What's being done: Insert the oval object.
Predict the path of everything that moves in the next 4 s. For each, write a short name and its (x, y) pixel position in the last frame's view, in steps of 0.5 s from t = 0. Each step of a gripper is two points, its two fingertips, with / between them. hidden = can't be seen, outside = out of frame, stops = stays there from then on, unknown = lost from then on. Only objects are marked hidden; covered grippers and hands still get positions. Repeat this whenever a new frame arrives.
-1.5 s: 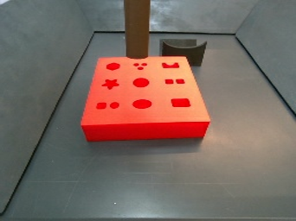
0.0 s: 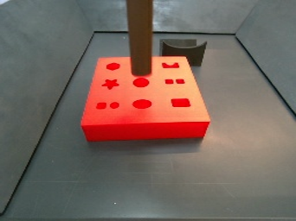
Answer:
brown oval peg: (140, 34) (150, 40) (152, 44) (150, 46) (149, 49) (148, 52) (144, 60) (142, 66) (141, 76)
gripper: outside (162, 4)/(134, 4) (166, 11)/(139, 11) (165, 13)/(137, 12) (162, 17)/(134, 17) (161, 25)/(134, 25) (157, 34)/(132, 34) (155, 42)/(130, 42) (153, 55)/(129, 55)

